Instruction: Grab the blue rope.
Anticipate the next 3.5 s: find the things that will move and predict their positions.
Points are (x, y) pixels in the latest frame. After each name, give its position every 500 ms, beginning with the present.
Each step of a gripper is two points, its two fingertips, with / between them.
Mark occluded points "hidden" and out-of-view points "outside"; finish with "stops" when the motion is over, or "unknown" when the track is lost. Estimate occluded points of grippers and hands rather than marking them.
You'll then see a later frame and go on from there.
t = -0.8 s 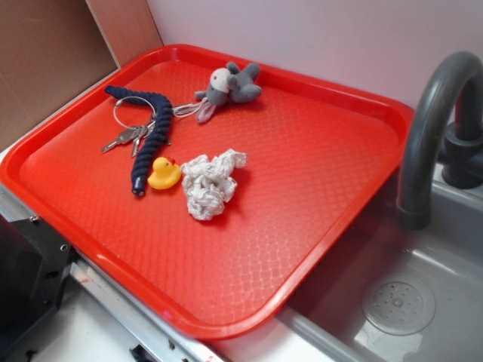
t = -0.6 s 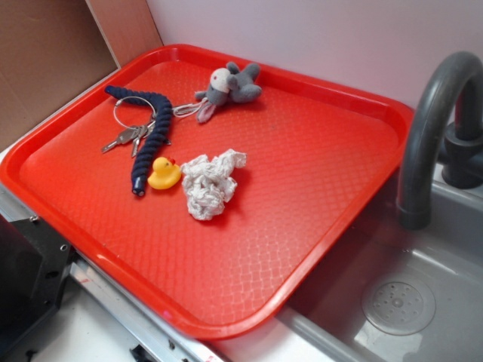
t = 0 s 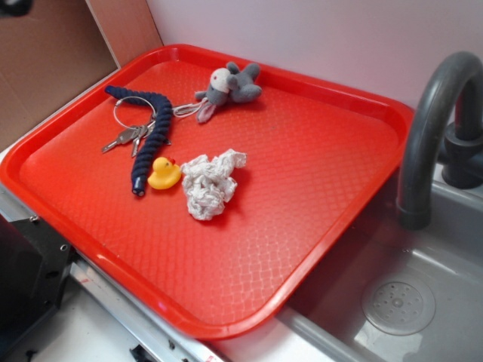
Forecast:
dark blue rope: (158, 127) (158, 127) (158, 127) (158, 127) (158, 126) (159, 125) (147, 92) (134, 59)
robot's right gripper: outside/(27, 13) (57, 52)/(116, 44) (117, 91)/(169, 88) (135, 118)/(184, 118) (150, 133)/(192, 135) (163, 132)/(184, 133) (143, 102)/(161, 104) (94, 15)/(112, 19)

